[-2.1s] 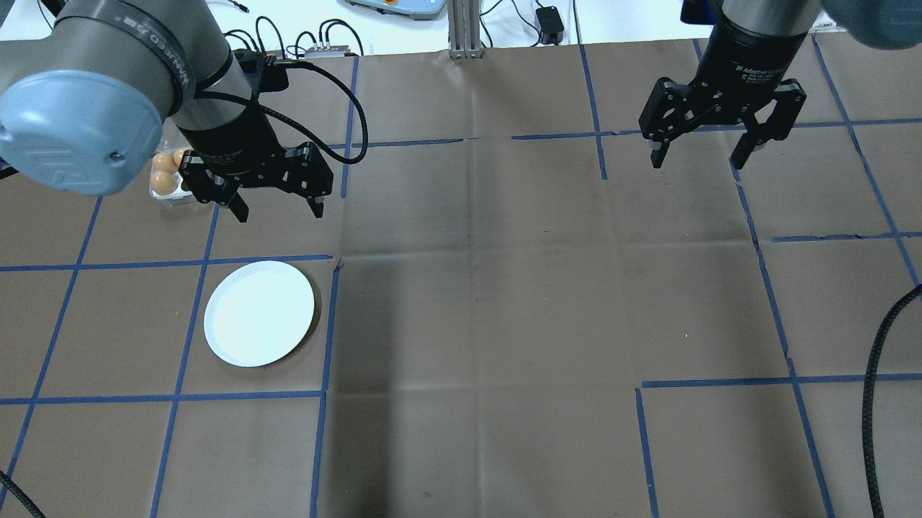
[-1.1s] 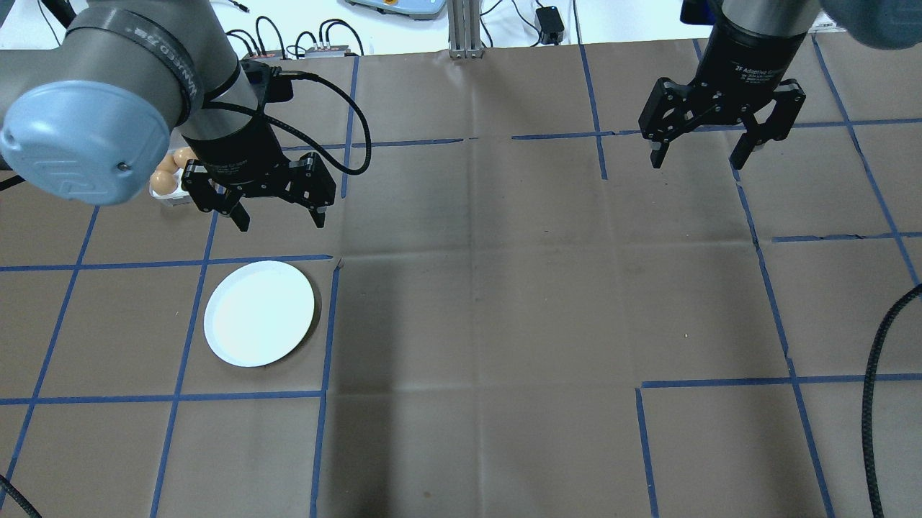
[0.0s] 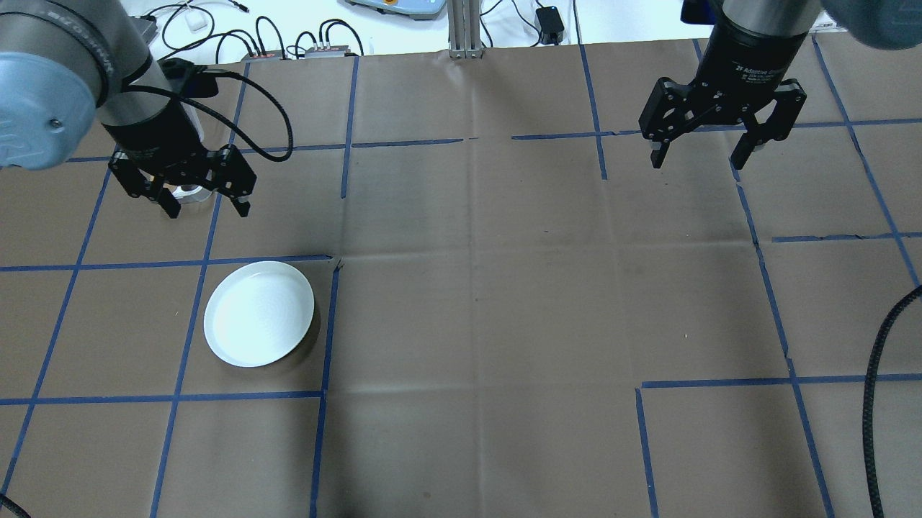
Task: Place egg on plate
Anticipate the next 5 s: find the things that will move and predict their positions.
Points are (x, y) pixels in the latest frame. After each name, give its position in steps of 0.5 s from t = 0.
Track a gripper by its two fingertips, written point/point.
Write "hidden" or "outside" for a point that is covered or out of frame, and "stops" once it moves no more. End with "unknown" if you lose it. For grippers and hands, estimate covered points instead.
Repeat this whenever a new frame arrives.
brown egg: (163, 183) (163, 183) (163, 183) (163, 183) (163, 183) (163, 183) (163, 183) (164, 184) (161, 184) (153, 183) (142, 186)
robot's left gripper: (180, 213)/(244, 212) (133, 195)/(190, 194) (122, 185)/(173, 180) (133, 186)/(180, 180) (133, 179)/(176, 174) (145, 184)/(179, 180) (154, 187)/(180, 183) (168, 188)/(173, 188) (167, 189)/(167, 189) (152, 182)/(152, 182) (144, 182)/(144, 182)

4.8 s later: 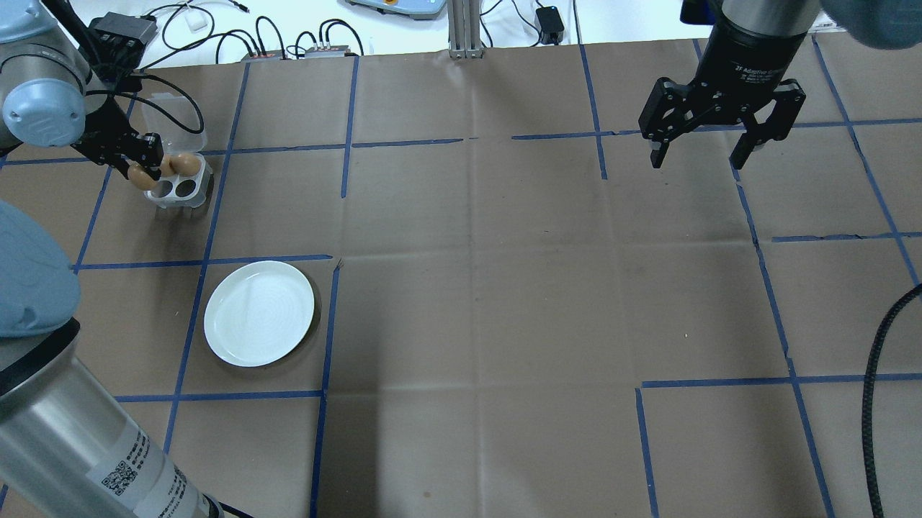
brown egg: (141, 177) (144, 204) (184, 258) (228, 301) stops
robot's left gripper: (147, 180)/(147, 180) (149, 206)/(149, 206) (198, 282)/(215, 280) (204, 302)/(257, 296) (178, 248)/(231, 246) (140, 185)/(182, 200) (112, 172)/(151, 190) (131, 149)/(151, 179) (152, 144)/(157, 178) (157, 143)/(160, 176) (163, 155)/(165, 177)

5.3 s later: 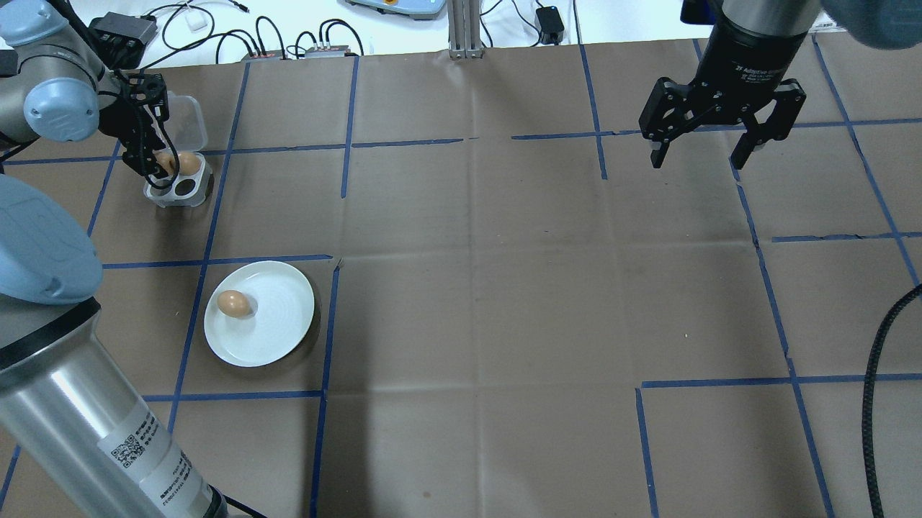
brown egg: (163, 165) (160, 160) (143, 152) hidden hidden (264, 286) (285, 278) stops
robot's left gripper: (165, 161)/(166, 173) (163, 164)/(163, 164) (146, 154)/(146, 154) (180, 192)/(180, 192) (230, 255)/(246, 273) (242, 267)/(269, 294) (216, 234)/(250, 259) (159, 199)/(203, 209) (158, 167)/(200, 169) (165, 167)/(204, 166) (171, 167)/(207, 165)

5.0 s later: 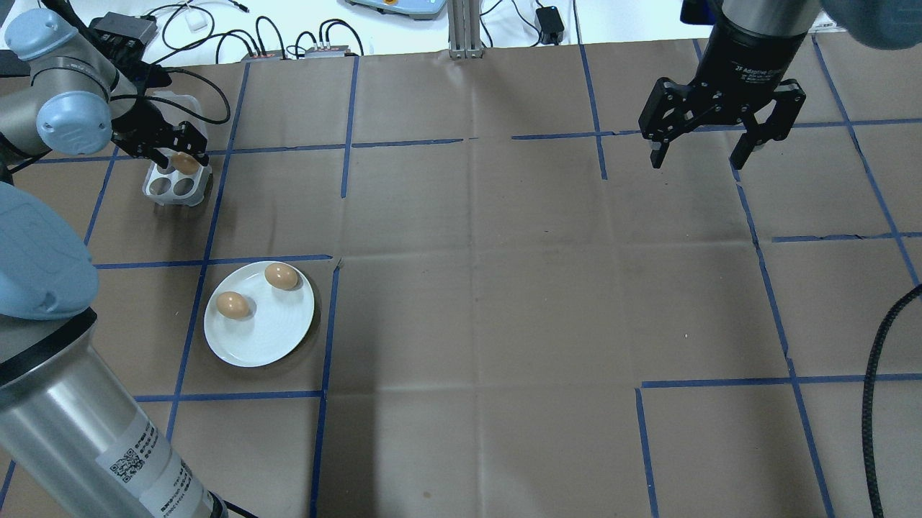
brown egg: (233, 304) (233, 304) (233, 304) (233, 304) (233, 304) (233, 304) (233, 304) (229, 307) (223, 313) (219, 323) (219, 324)
brown egg: (184, 164) (184, 164) (182, 163) (176, 159) (169, 156) (198, 225) (234, 287) (257, 302) (279, 308) (297, 304) (298, 304)
robot's left gripper: (171, 167)/(207, 165) (172, 167)/(206, 165) (184, 169)/(197, 168) (188, 165)/(188, 165) (177, 166)/(178, 166) (212, 247)/(213, 247) (218, 301)/(268, 291) (223, 300)/(274, 292) (211, 297)/(272, 293) (179, 282)/(250, 280) (170, 240)/(249, 243)

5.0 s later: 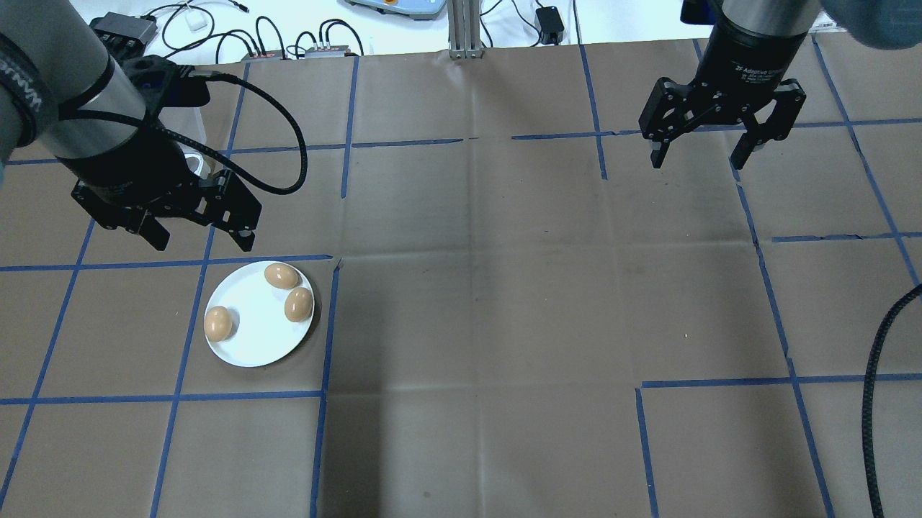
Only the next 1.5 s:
robot's left gripper: (169, 243)/(248, 245) (179, 217)/(260, 222) (183, 212)/(262, 216) (194, 219)/(270, 222)

